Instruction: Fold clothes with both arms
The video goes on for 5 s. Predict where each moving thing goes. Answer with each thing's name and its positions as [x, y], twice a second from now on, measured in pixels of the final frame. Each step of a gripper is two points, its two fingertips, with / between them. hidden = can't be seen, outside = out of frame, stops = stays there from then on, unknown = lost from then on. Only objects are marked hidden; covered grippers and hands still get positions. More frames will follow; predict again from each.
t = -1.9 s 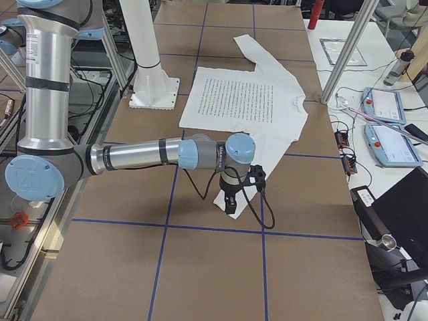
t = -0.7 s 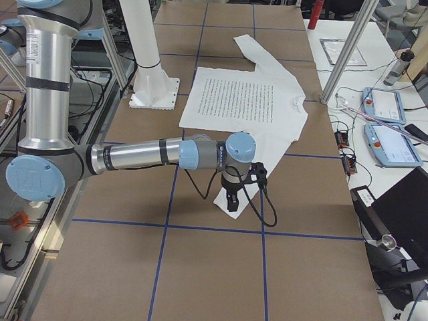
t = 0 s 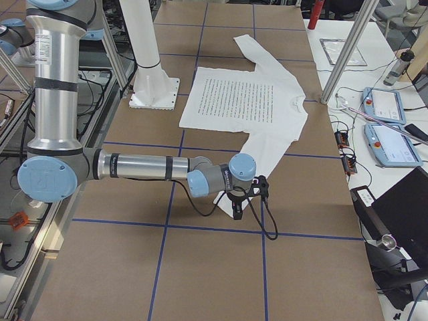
white long-sleeve shirt: [249, 111] [249, 111] [249, 111] [249, 111] [249, 111] [249, 110] [249, 109] [249, 106] [248, 102] [247, 98] [247, 98]
robot's right gripper: [234, 194]/[236, 215] [237, 200]/[239, 219] [237, 202]/[239, 219] [235, 206]/[237, 222] [235, 211]/[236, 221] [236, 210]/[236, 211] [240, 174]/[240, 174] [249, 119]/[249, 120] [255, 78]/[255, 78] [249, 62]/[249, 63] [249, 60]/[249, 61]

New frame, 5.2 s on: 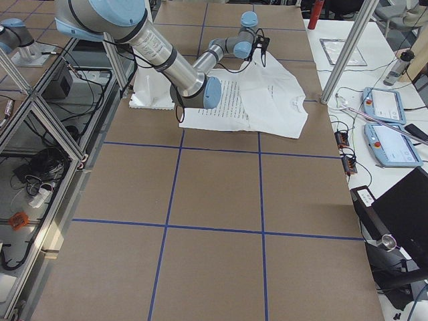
robot's left gripper: outside outside outside/[242, 2] [246, 12]/[245, 16] [247, 24]/[246, 28] [249, 31]/[248, 35] [247, 34]/[247, 38] [247, 35]/[246, 38] stops
robot's right gripper: [250, 60]/[250, 61] [252, 59]/[251, 61] [255, 55]/[254, 58] [257, 64]/[253, 72] [258, 86]/[253, 94] [255, 95]/[251, 103] stops

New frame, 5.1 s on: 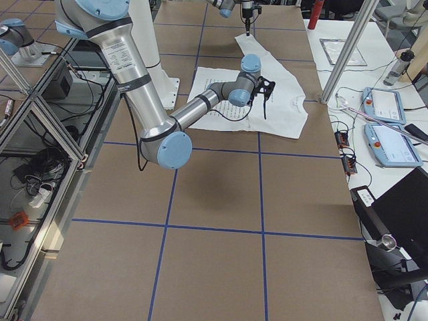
robot's left gripper: [247, 37]/[247, 37] [250, 39]/[250, 39] [253, 64]/[253, 64] [253, 91]/[253, 91] [244, 105]/[244, 105] [246, 108]/[246, 108] [238, 92]/[241, 93] [235, 70]/[236, 70] [235, 65]/[236, 66] stops
robot's right gripper: [255, 96]/[251, 105] [260, 96]/[254, 110] [263, 114]/[257, 130] [262, 127]/[257, 144] [262, 130]/[256, 147] [262, 129]/[256, 146] [253, 118]/[246, 134] [222, 107]/[213, 120] [201, 106]/[190, 117] [194, 114]/[183, 123] [190, 119]/[179, 126]

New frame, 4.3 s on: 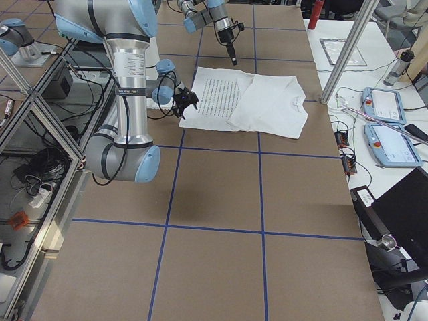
robot's left gripper: [235, 65]/[236, 66] [235, 64]/[236, 65] [235, 64]/[236, 65] [235, 64]/[236, 65] [235, 64]/[235, 65] [222, 59]/[223, 61] [204, 62]/[206, 66] [196, 64]/[199, 69] [194, 67]/[197, 72] stops
robot's right gripper: [196, 110]/[185, 119] [192, 118]/[181, 126] [188, 120]/[177, 126] [185, 122]/[178, 126] [181, 123]/[180, 124] stops

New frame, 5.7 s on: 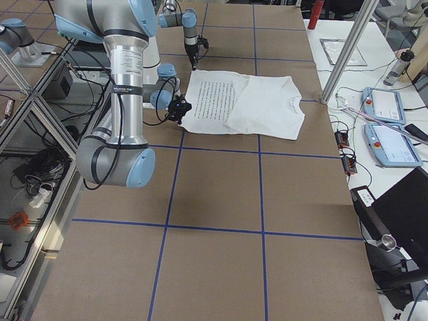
white long-sleeve shirt: [243, 104] [241, 104] [238, 103] [240, 102] [245, 103] [250, 103] [256, 102] [261, 102] [263, 101] stops
robot's left gripper: [194, 71]/[195, 72] [194, 70]/[194, 70] [186, 65]/[186, 65] [182, 62]/[182, 62] [193, 56]/[193, 56] [217, 53]/[217, 53] [242, 54]/[242, 54] [261, 58]/[261, 58] [272, 64]/[272, 64] [273, 67]/[274, 67] [274, 68]/[274, 68]
robot's right gripper: [180, 124]/[180, 124] [180, 123]/[180, 123] [180, 120]/[179, 120] [179, 116]/[179, 116] [189, 110]/[188, 110] [218, 110]/[218, 110] [256, 114]/[256, 114] [279, 117]/[279, 117] [285, 125]/[285, 126] stops

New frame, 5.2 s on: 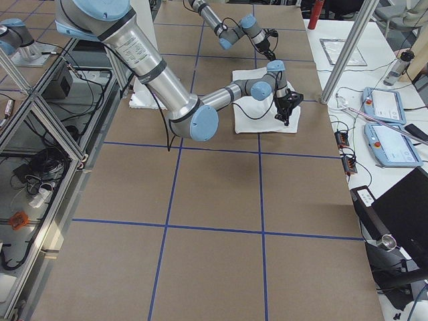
white long-sleeve shirt: [265, 101] [265, 101] [265, 101] [265, 102] [265, 102] [265, 102] [262, 104] [249, 108] [230, 112] [222, 113] [213, 115]
robot's left gripper: [276, 66]/[276, 66] [274, 64]/[275, 65] [272, 61]/[274, 62] [271, 61]/[273, 62] [271, 61]/[273, 62] [270, 61]/[272, 62] [270, 61]/[272, 62] [265, 58]/[267, 58] [252, 56]/[254, 55] [237, 64]/[240, 64] [222, 74]/[226, 75]
robot's right gripper: [287, 125]/[287, 126] [288, 124]/[286, 126] [286, 113]/[276, 124] [258, 119]/[246, 129] [247, 125]/[234, 133] [242, 130]/[236, 133] [236, 126]/[236, 127] [204, 115]/[204, 115] [164, 112]/[164, 112] [164, 105]/[154, 110] [214, 94]/[200, 102]

